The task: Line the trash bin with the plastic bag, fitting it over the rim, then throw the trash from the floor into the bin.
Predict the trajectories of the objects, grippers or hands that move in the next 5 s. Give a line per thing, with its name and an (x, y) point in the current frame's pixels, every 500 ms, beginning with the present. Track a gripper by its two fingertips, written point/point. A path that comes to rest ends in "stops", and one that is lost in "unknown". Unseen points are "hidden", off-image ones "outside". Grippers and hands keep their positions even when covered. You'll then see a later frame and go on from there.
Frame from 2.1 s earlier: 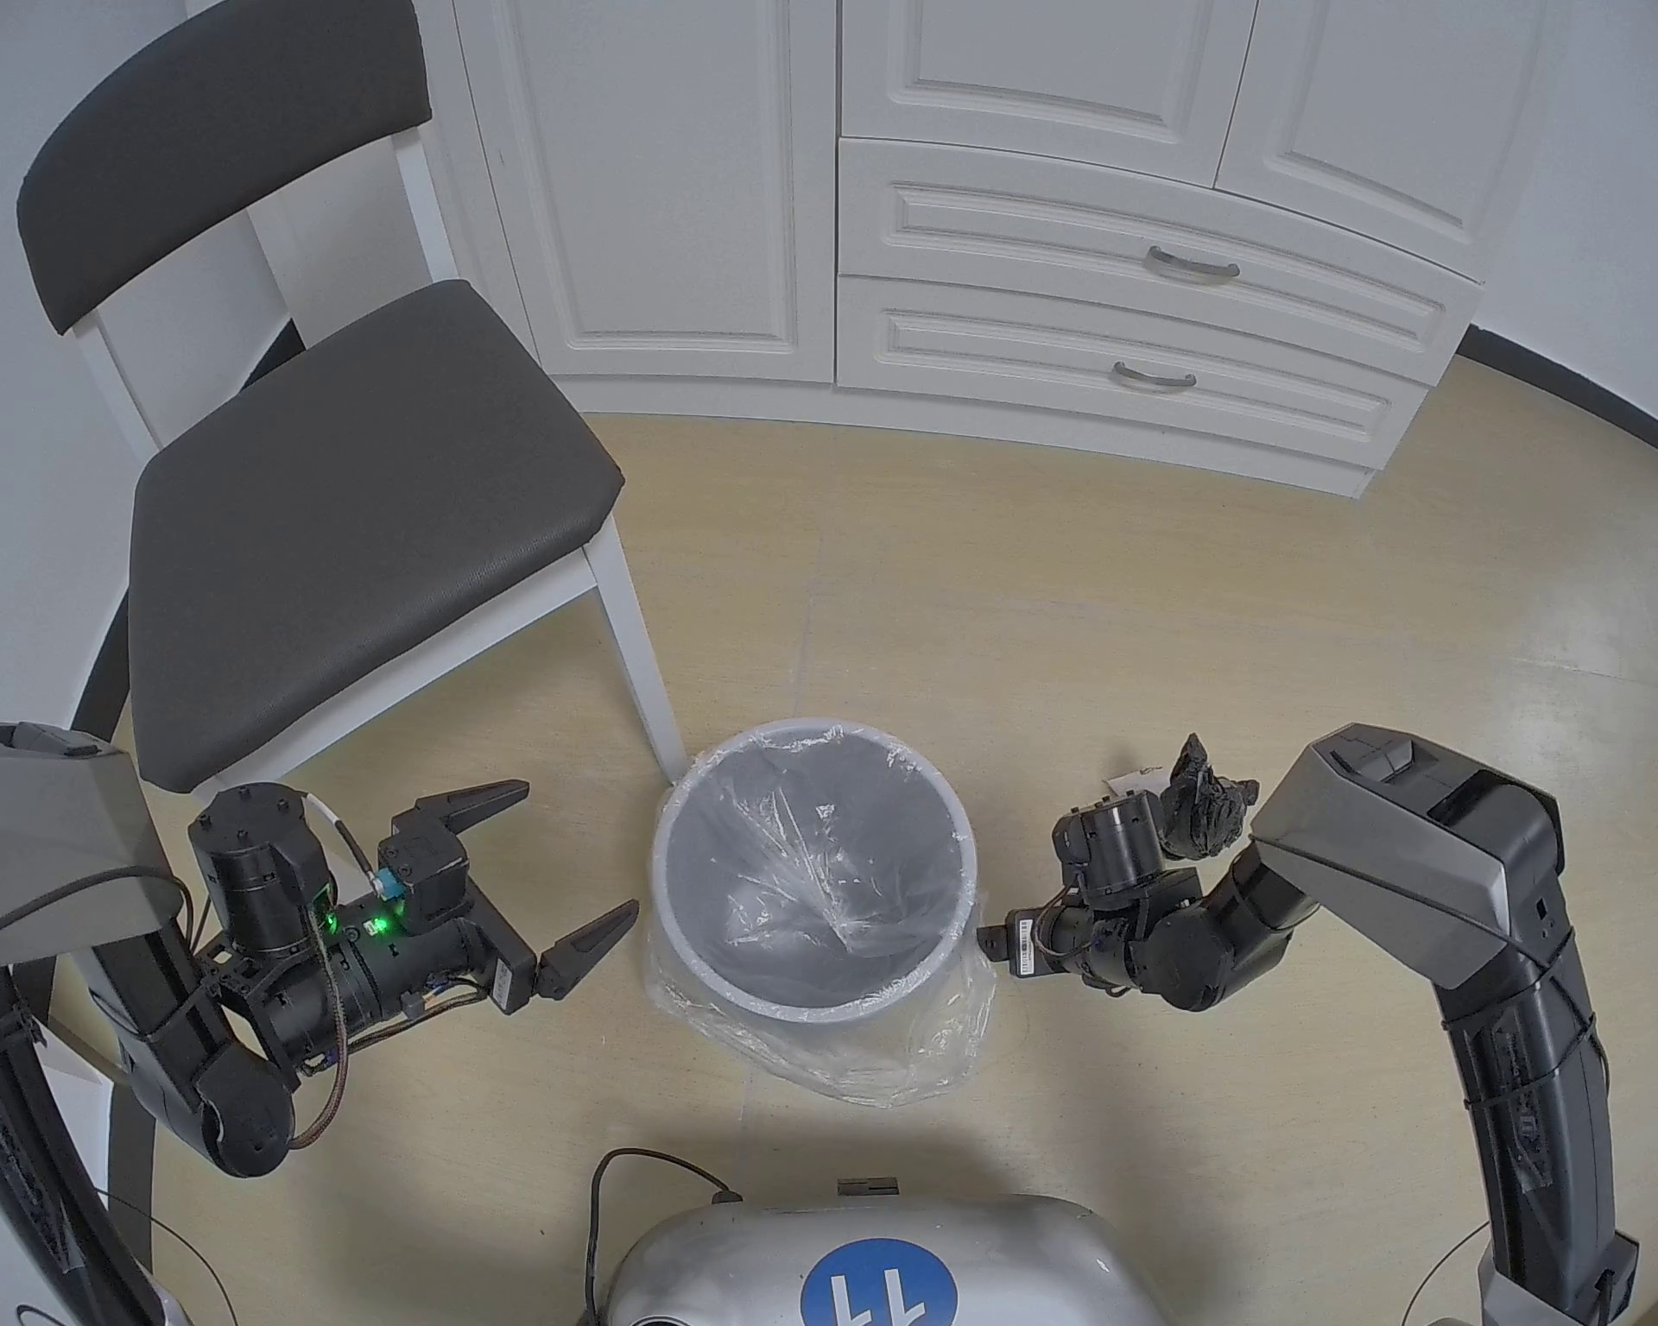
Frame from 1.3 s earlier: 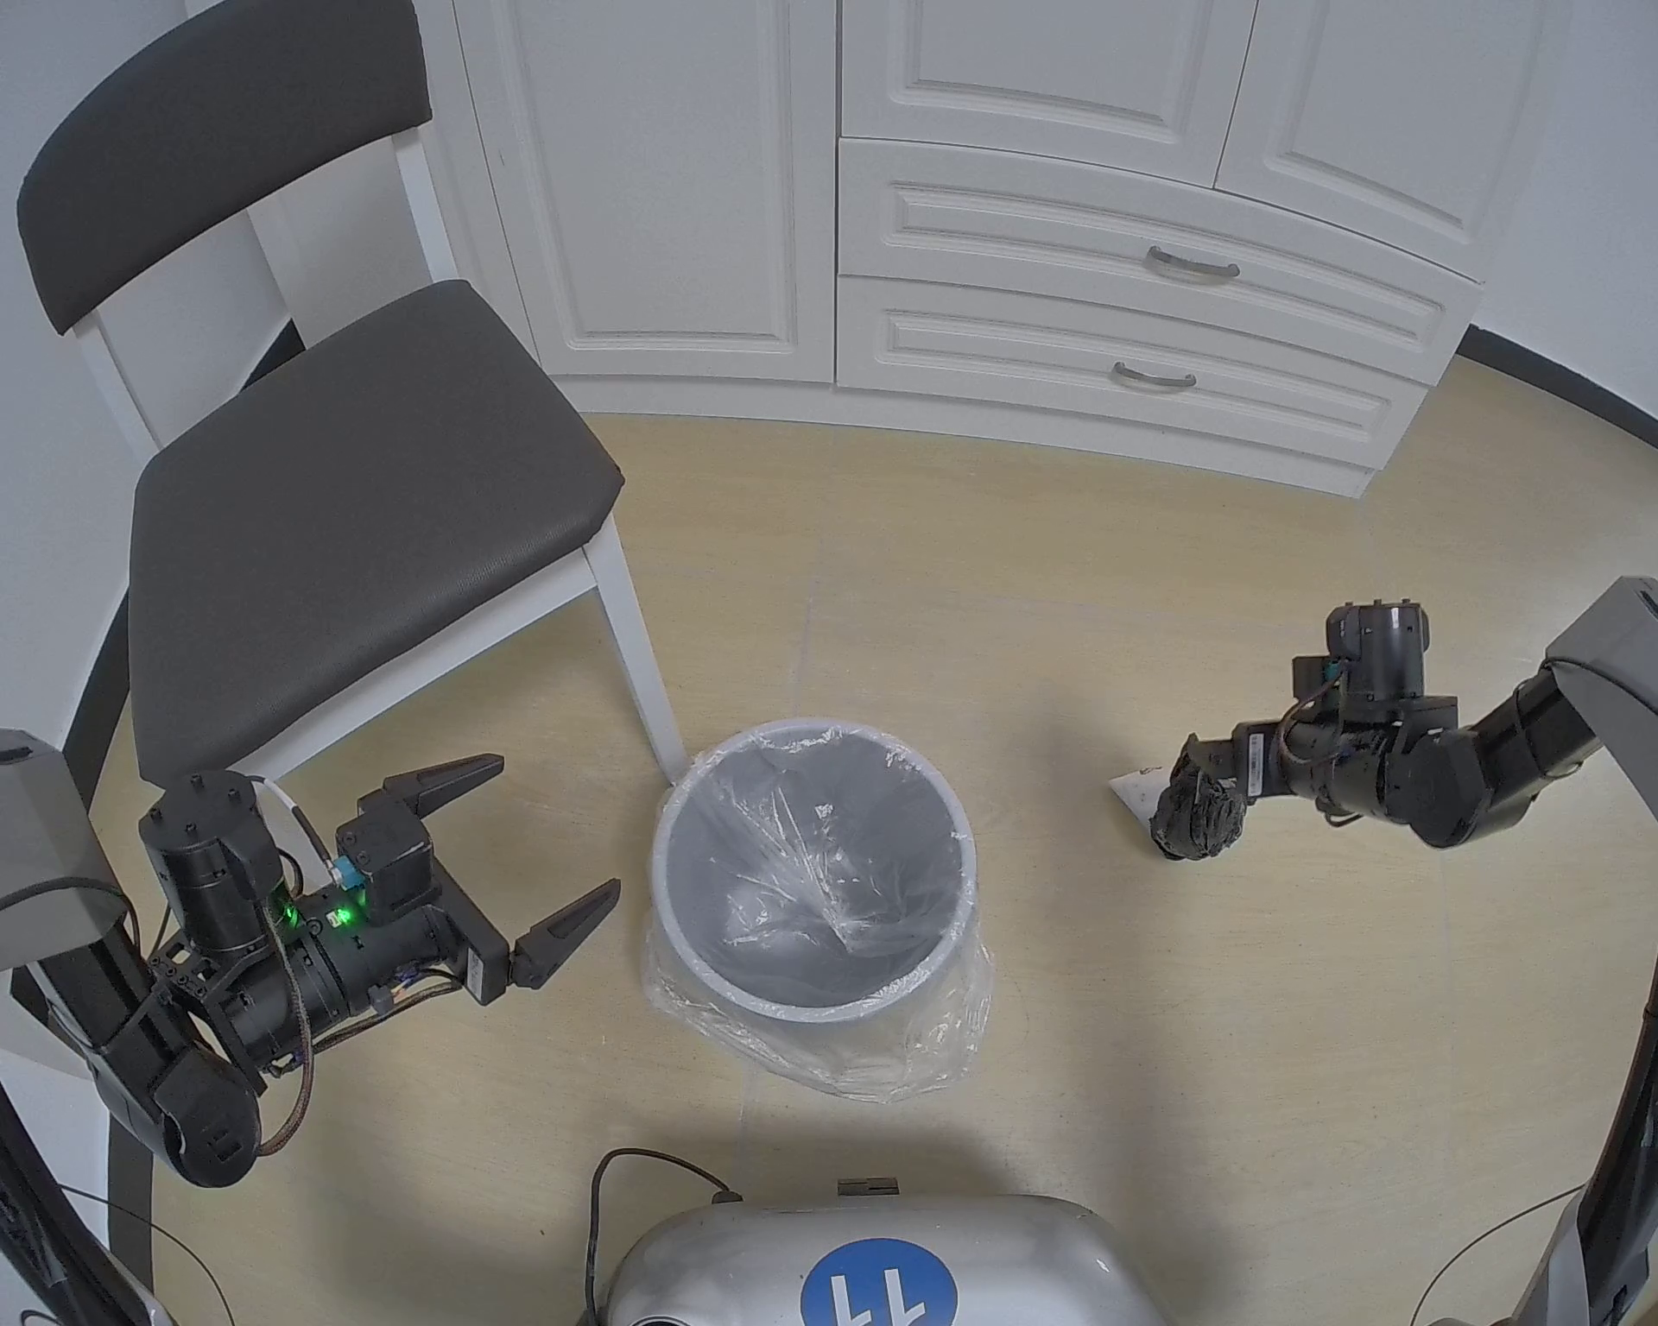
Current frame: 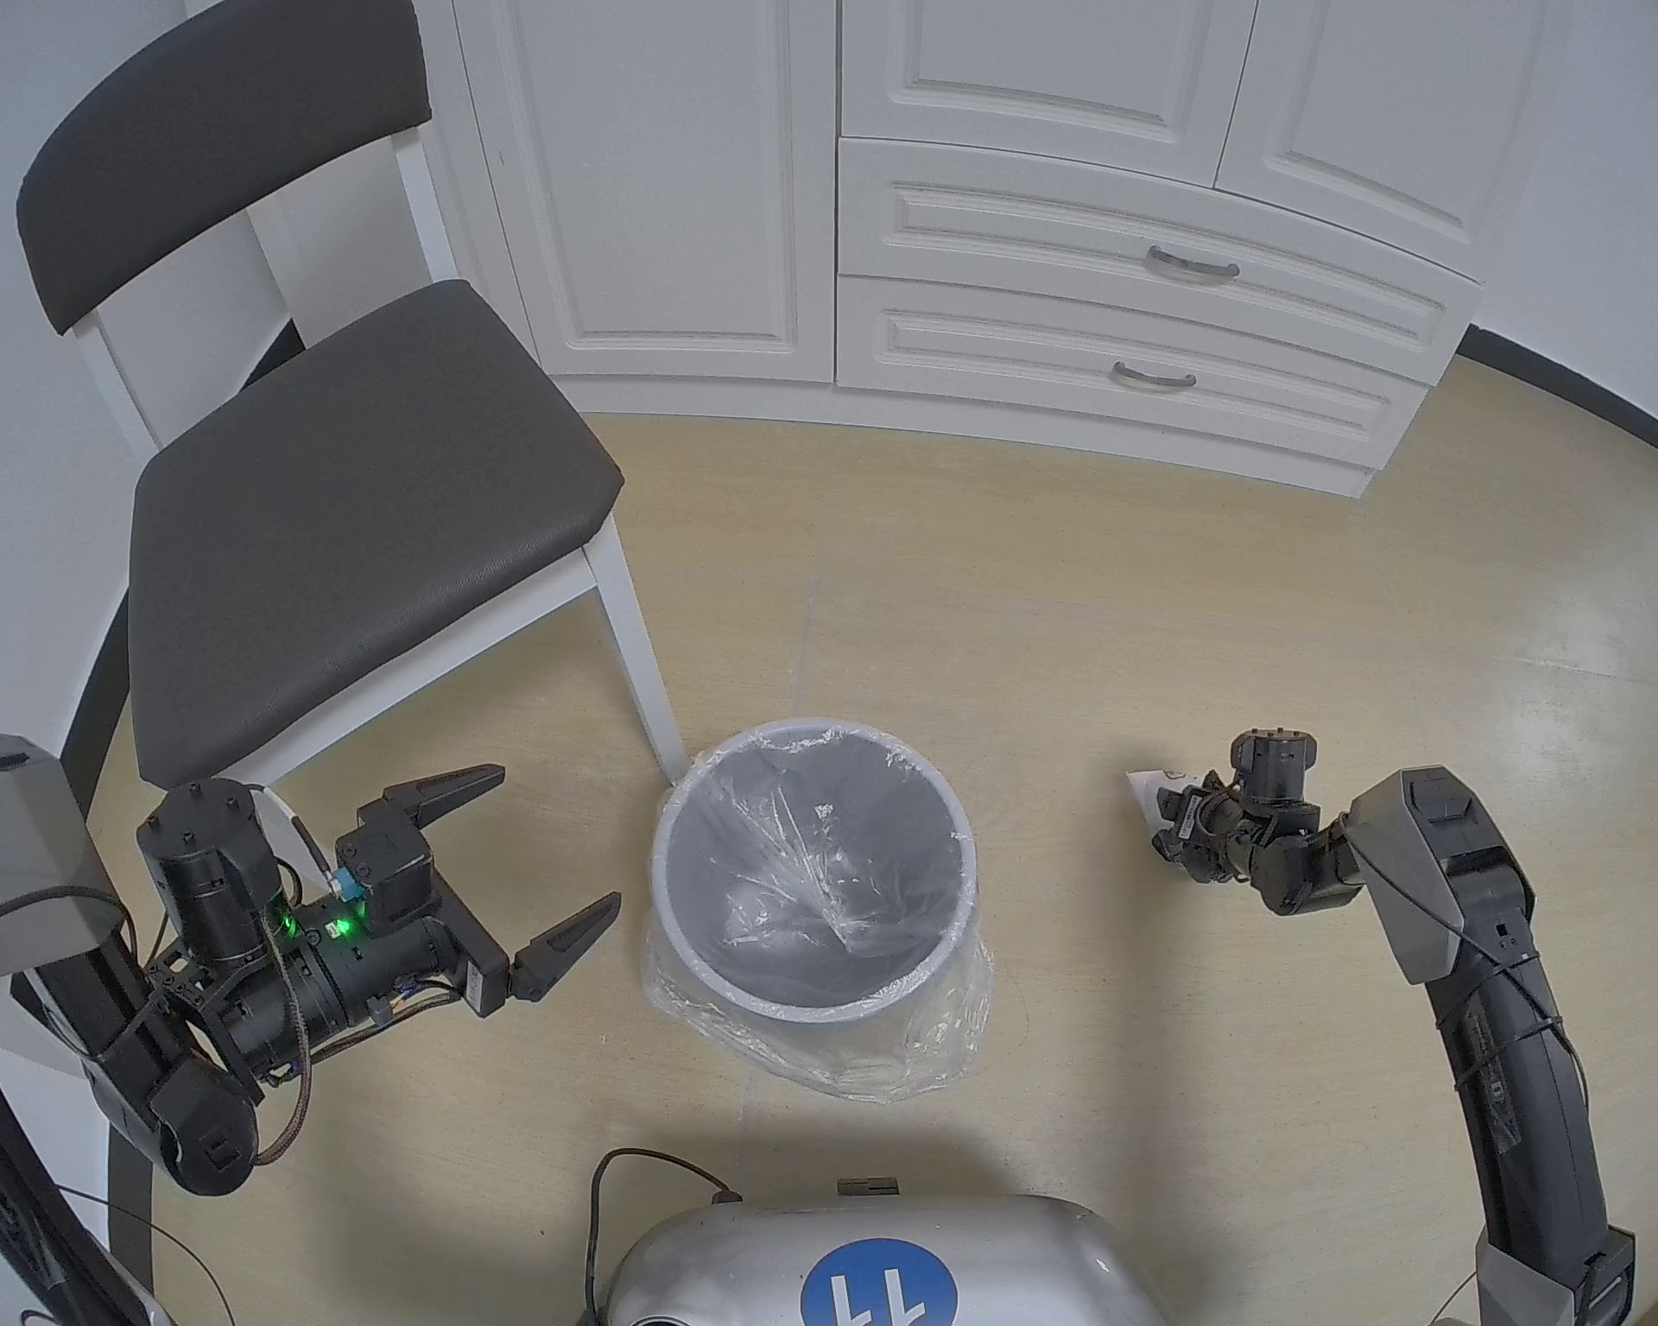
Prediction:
crumpled black plastic bag: (1205, 829) (1210, 847) (1212, 766) (1214, 686) (1188, 640) (1052, 730) (917, 821) (813, 899) (834, 925) (818, 916) (816, 925)
white paper wrapper: (1166, 803) (1189, 818) (1189, 731) (1189, 643) (1162, 590) (1028, 677) (895, 764) (794, 839) (824, 862) (799, 862) (790, 870)
robot's left gripper: (497, 778)/(609, 898) (494, 775)/(607, 895) (473, 748)/(591, 872) (429, 690)/(558, 815) (392, 648)/(528, 773) (359, 623)/(499, 742) (344, 614)/(487, 740) (341, 611)/(484, 736) (342, 614)/(485, 740) (343, 616)/(486, 742) (365, 636)/(504, 766)
robot's right gripper: (1165, 796)/(1241, 815) (1204, 833)/(1211, 834) (1255, 794)/(1263, 793) (1292, 645)/(1302, 641) (1184, 597)/(1196, 599) (899, 738)/(914, 745) (781, 855)/(794, 862) (813, 846)/(825, 853) (833, 890)/(844, 896) (807, 863)/(817, 870) (805, 885)/(815, 890)

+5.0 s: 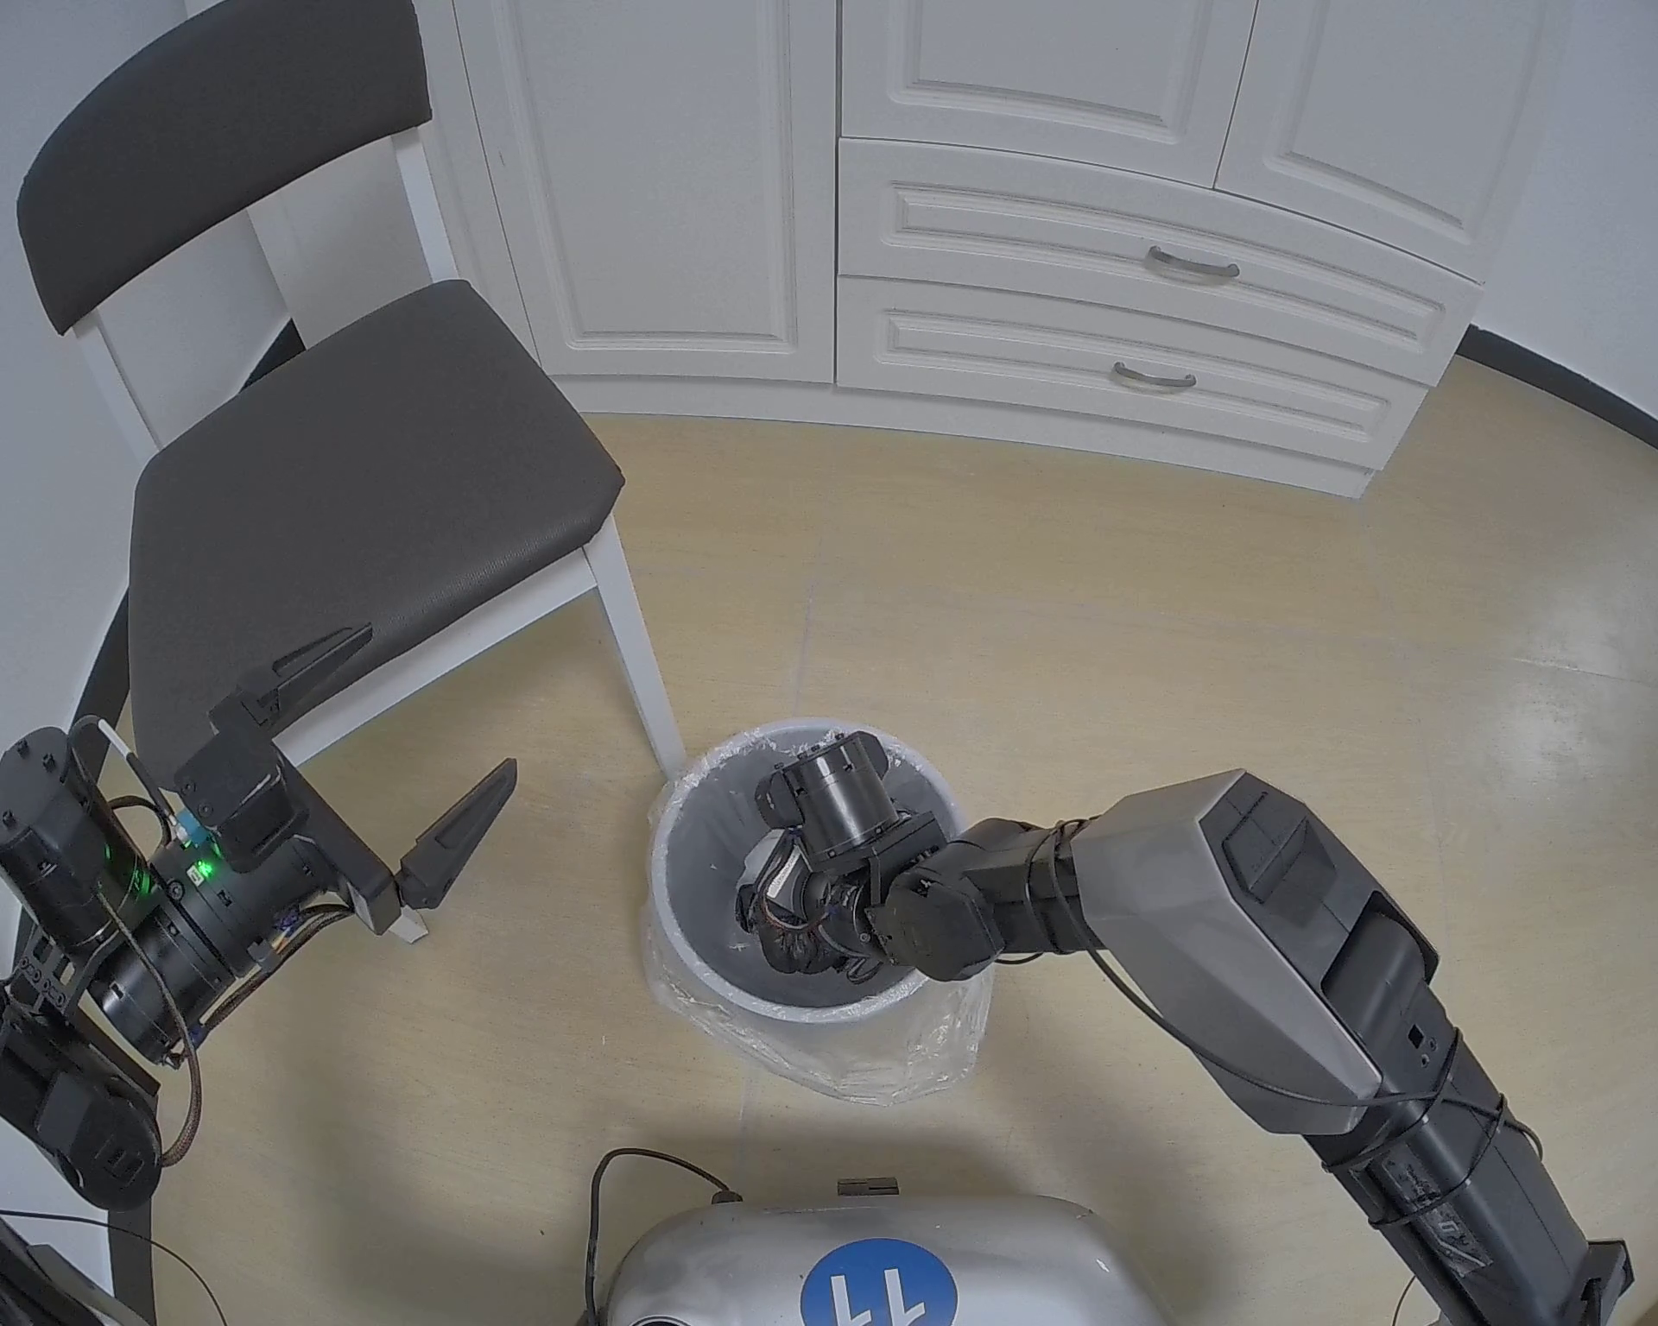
white paper wrapper: (790, 870) hidden hidden hidden hidden hidden hidden (808, 839) stops
robot's right gripper: (805, 885)/(815, 890) (850, 906)/(862, 910) (826, 879)/(837, 884) (789, 853)/(877, 895) (784, 807)/(893, 866) (783, 710)/(905, 779) (709, 846)/(844, 882) (674, 854)/(792, 900) (678, 847)/(784, 892) (708, 812)/(810, 860) (761, 781)/(904, 781)

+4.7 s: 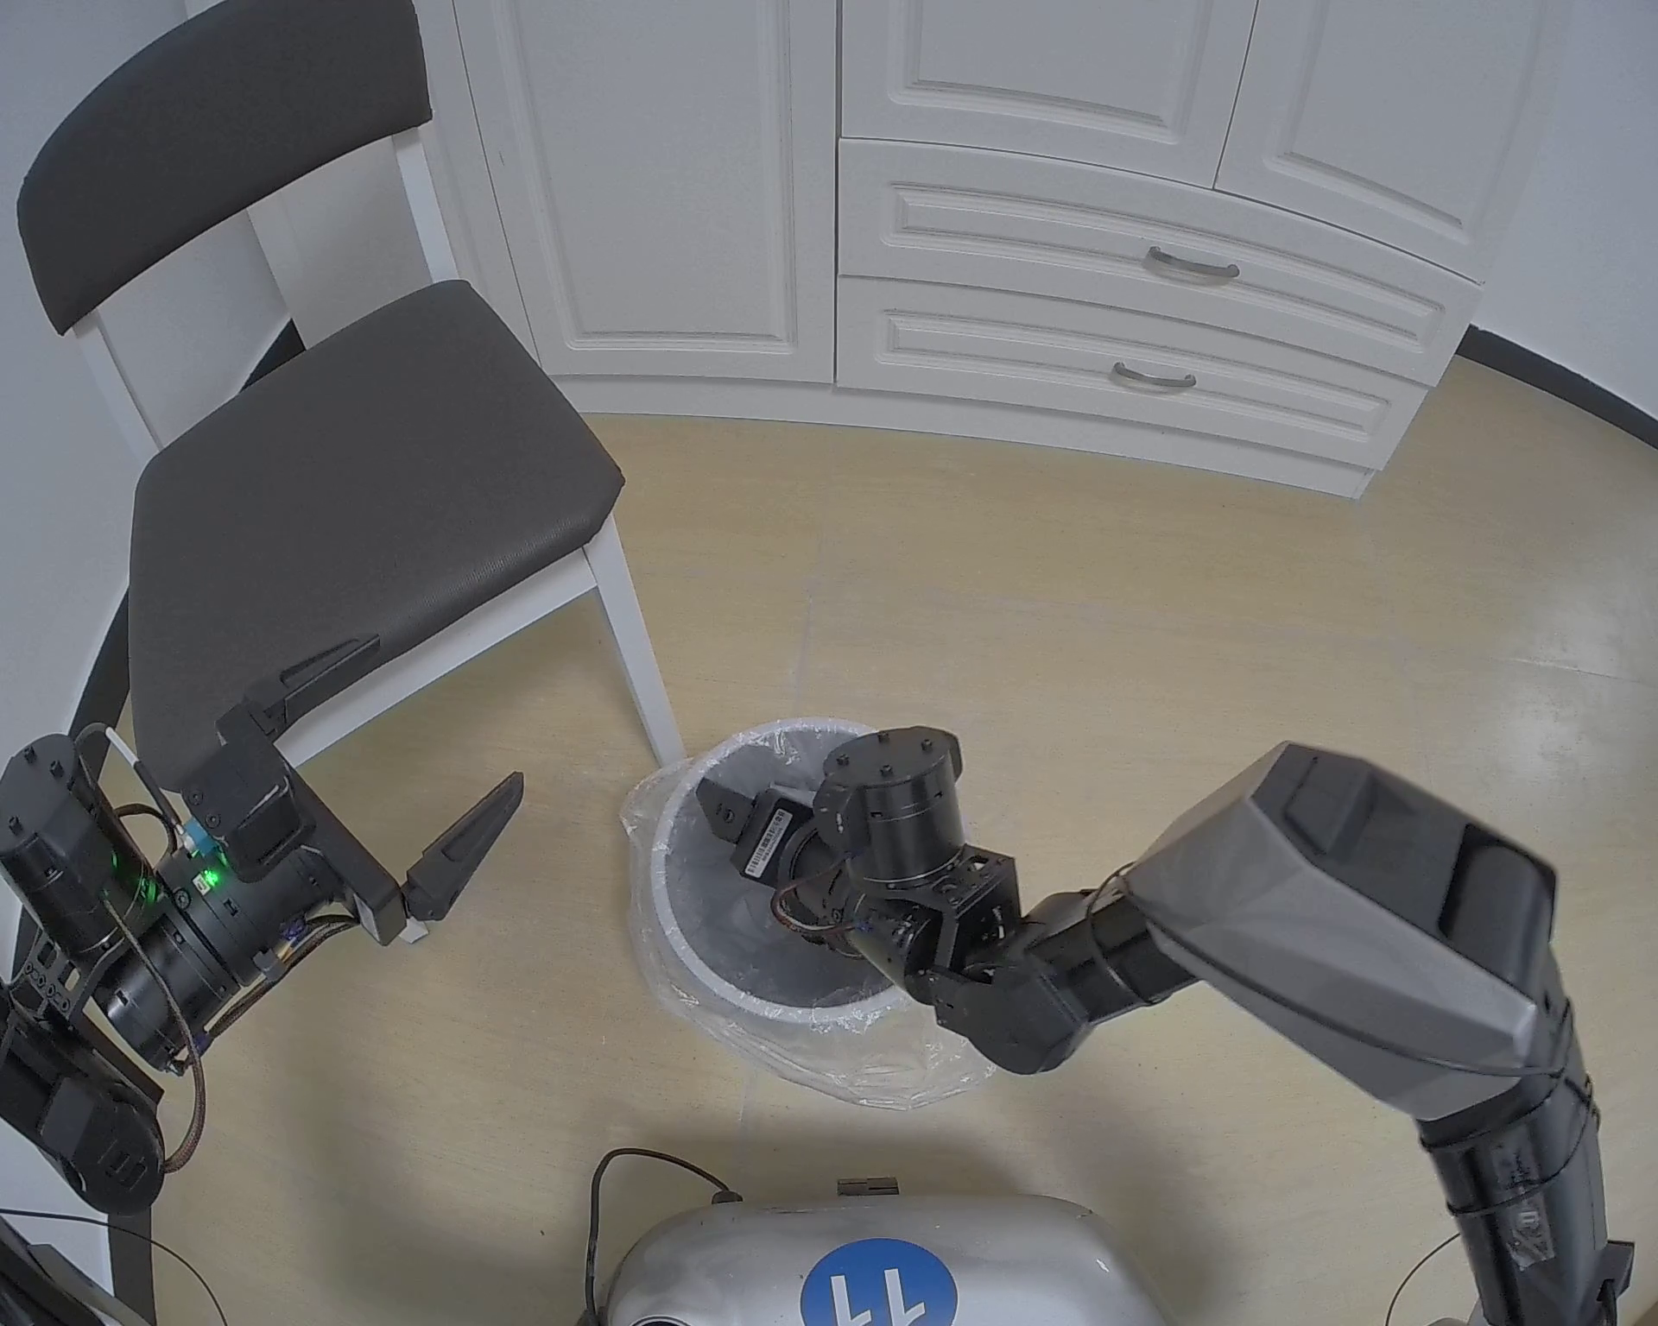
robot's left gripper: (372, 648)/(511, 780) (387, 664)/(525, 799) (335, 665)/(480, 760) (167, 650)/(304, 667) (74, 733)/(202, 752) (3, 878)/(123, 929) outside outside outside outside outside/(83, 1083)
robot's right gripper: (709, 788)/(822, 834) (857, 782)/(1005, 749) (1162, 771)/(1300, 732) (1350, 755)/(1475, 744) (1581, 753)/outside outside outside outside outside outside outside

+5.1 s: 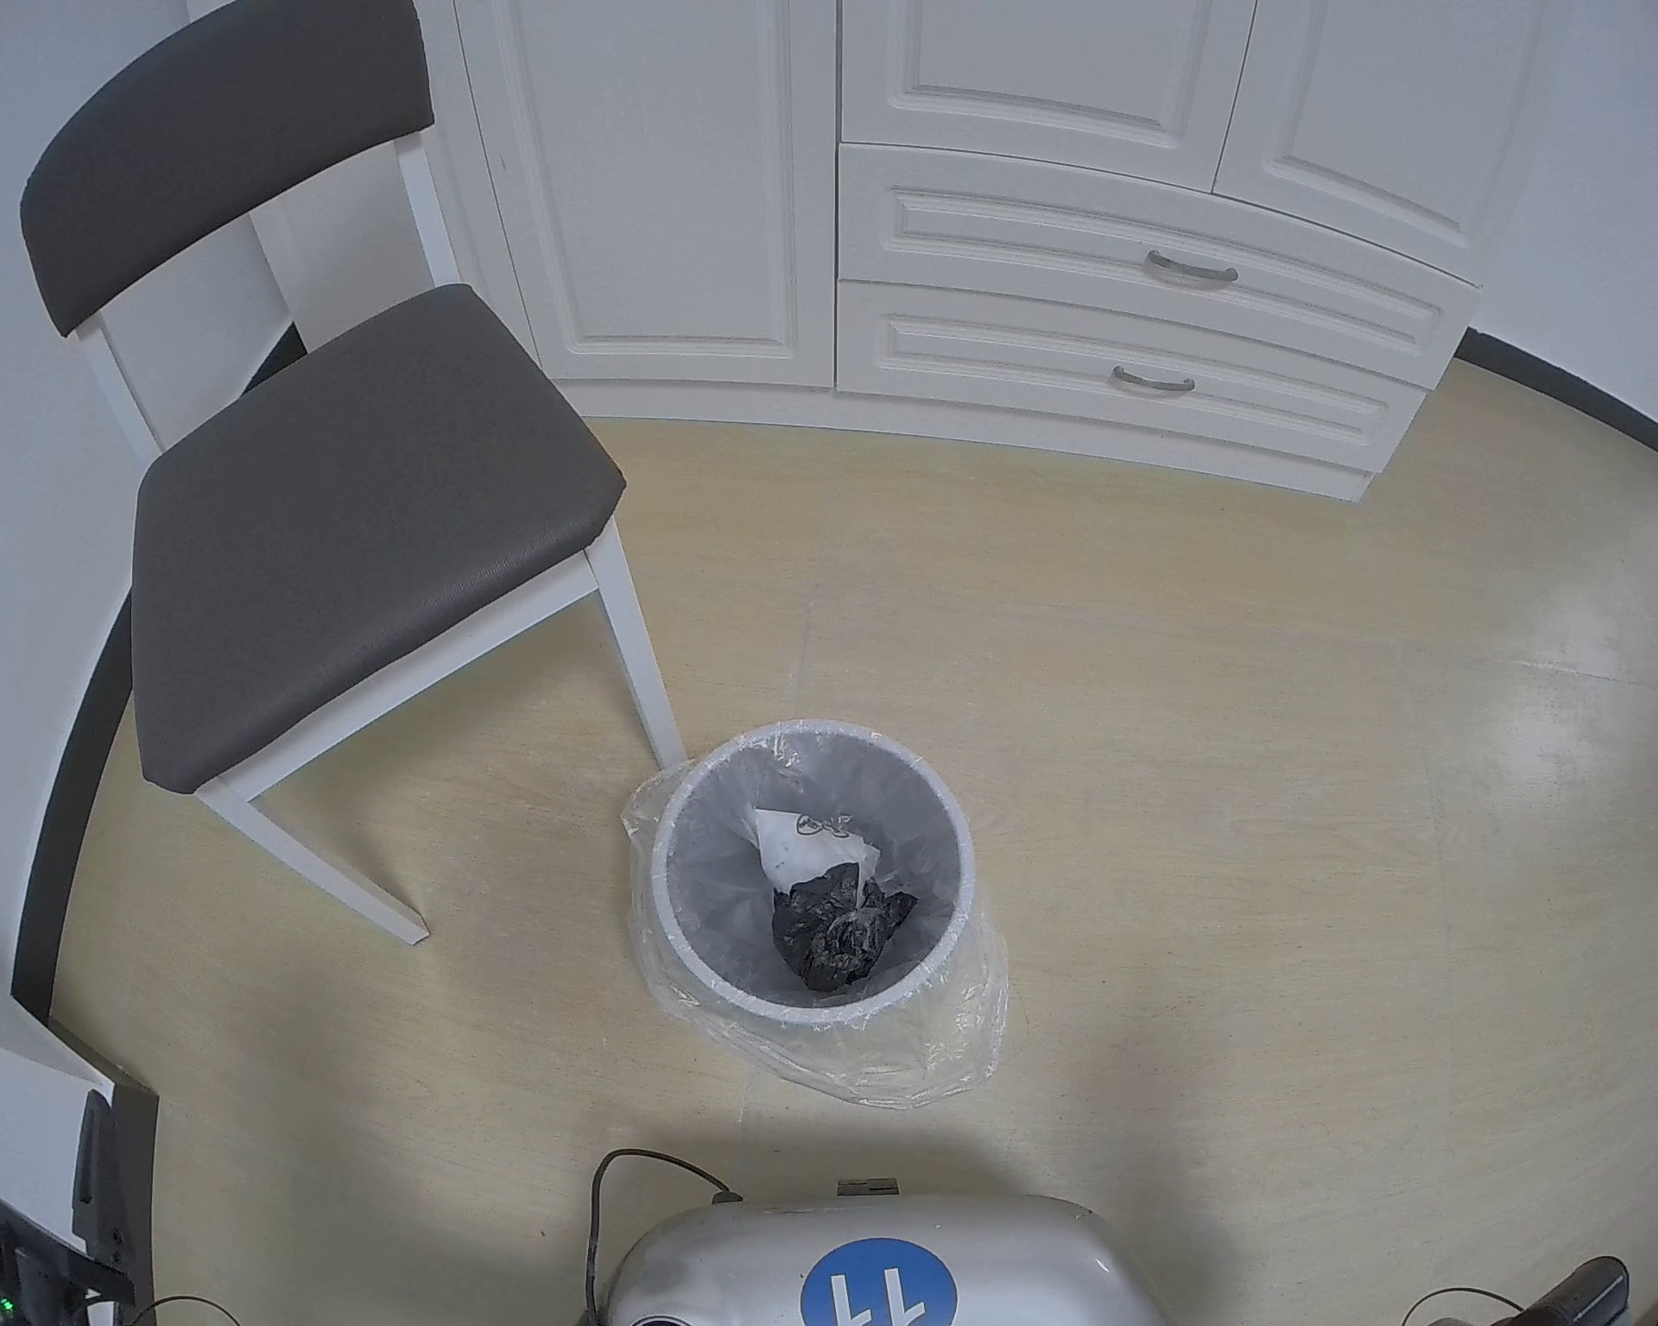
robot's left gripper: outside/(97, 1093) (35, 1093)/(144, 1133) (75, 1112)/(195, 1175) stops
robot's right gripper: outside (1626, 1046)/outside (1605, 1068)/outside (1592, 1078)/outside (1565, 1106)/(1656, 1042) (1535, 1141)/(1639, 1044) (1604, 1068)/outside (1600, 1071)/outside (1572, 1098)/(1655, 1053) (1578, 1093)/outside (1590, 1082)/outside

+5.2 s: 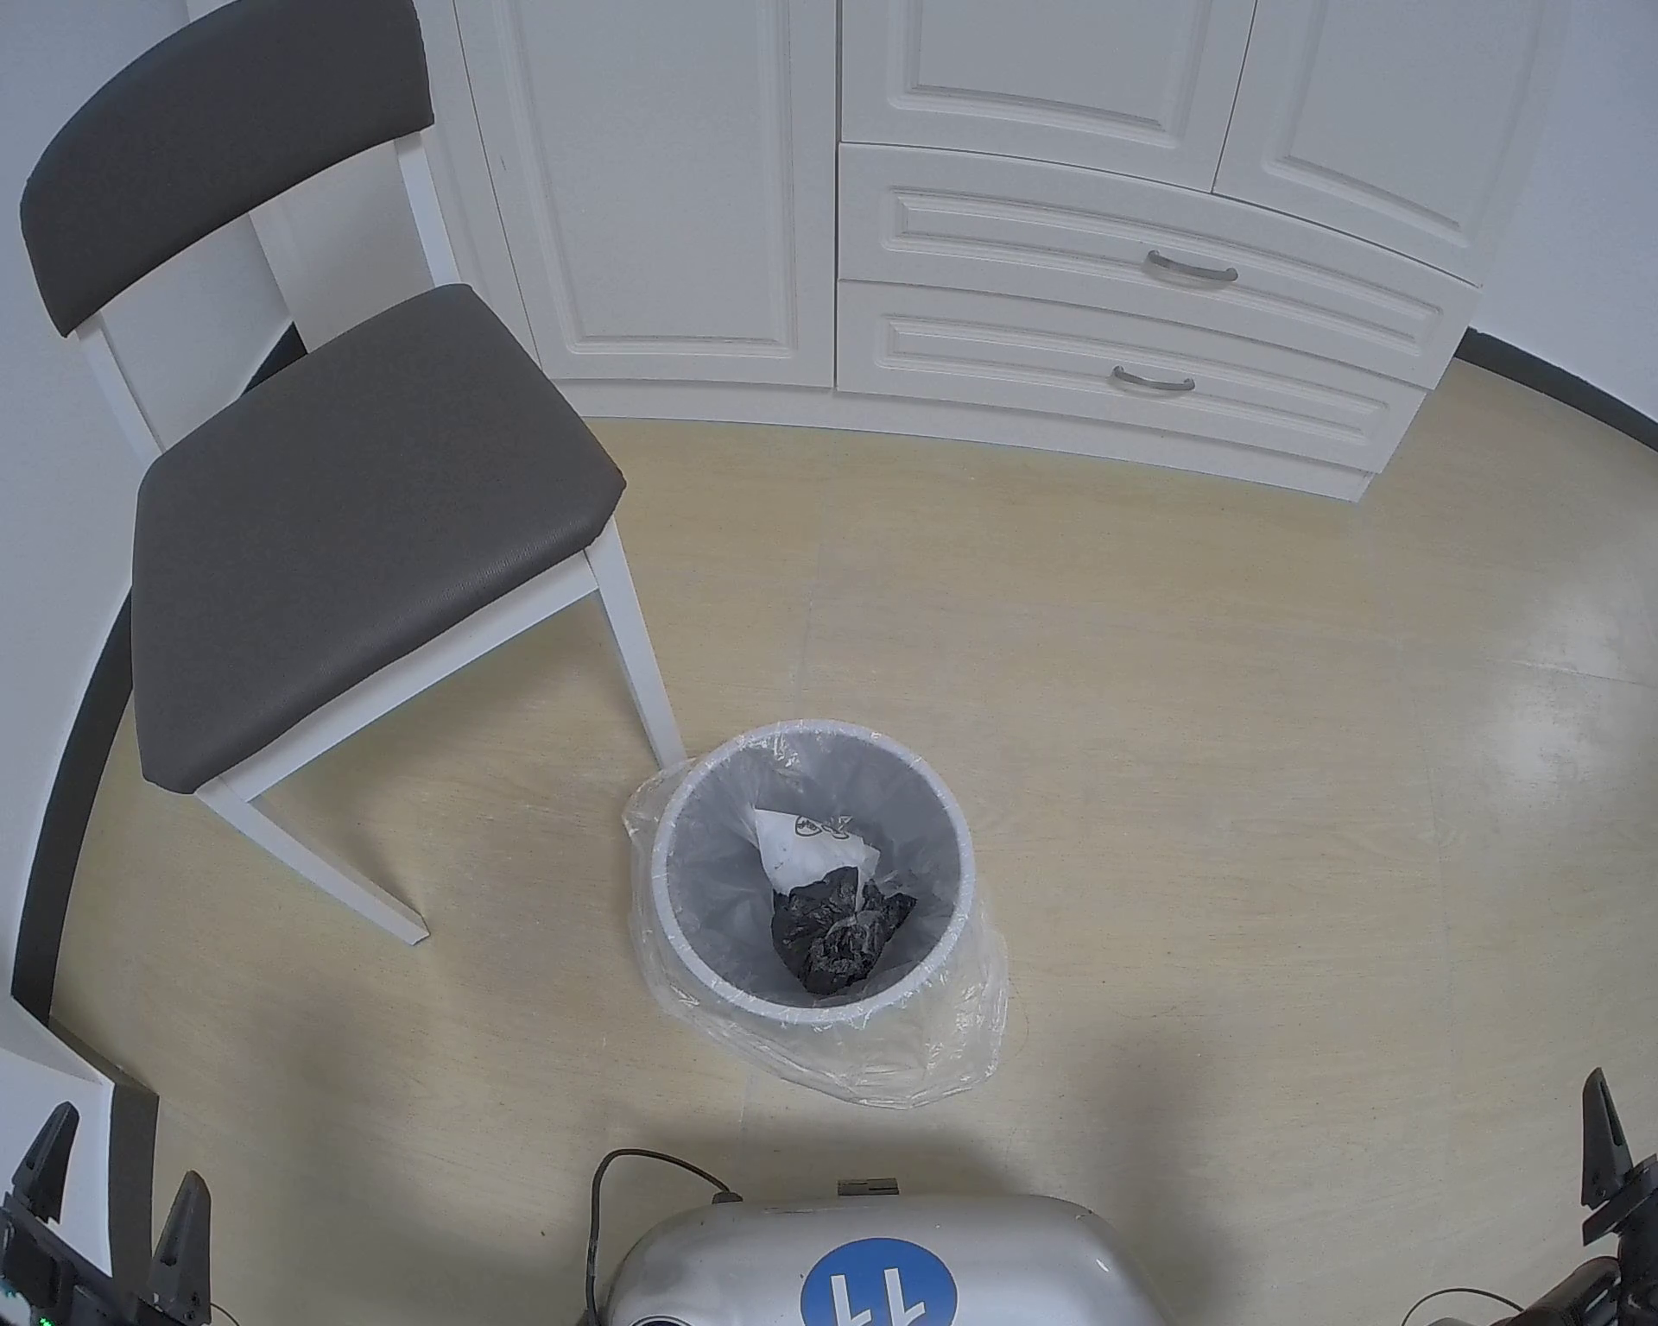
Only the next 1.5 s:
robot's right gripper: (1597, 1075)/outside (1613, 1062)/outside (1548, 1124)/(1637, 1066) (1546, 1125)/(1634, 1068)

